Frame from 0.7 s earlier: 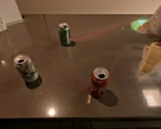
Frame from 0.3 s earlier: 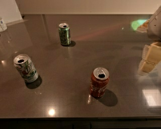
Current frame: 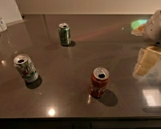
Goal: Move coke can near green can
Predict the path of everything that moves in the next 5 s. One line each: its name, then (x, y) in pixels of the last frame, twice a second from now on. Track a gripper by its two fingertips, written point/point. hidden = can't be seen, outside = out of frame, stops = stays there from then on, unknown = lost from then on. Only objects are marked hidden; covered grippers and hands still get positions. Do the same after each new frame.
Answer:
red Coca-Cola can: (99, 83) (99, 83) (99, 83) (99, 83) (99, 83) (99, 83) (98, 78) (94, 66) (89, 55) (84, 46) (81, 41)
robot gripper: (132, 33)/(135, 76) (121, 41)/(125, 83) (111, 47)/(117, 88) (104, 51)/(111, 93) (99, 55)/(108, 97) (95, 63)/(101, 91) (93, 64)/(96, 82) (91, 53)/(91, 69) (87, 42)/(85, 56) (82, 34)/(79, 46) (80, 30)/(76, 41)

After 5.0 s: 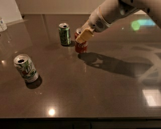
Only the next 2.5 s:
red Coca-Cola can: (81, 41) (79, 39) (78, 38) stops
robot gripper: (80, 30)/(76, 41) (78, 28)/(74, 39) (77, 28)/(74, 38) (77, 28)/(73, 37) (76, 27)/(73, 36) (78, 23)/(72, 40)

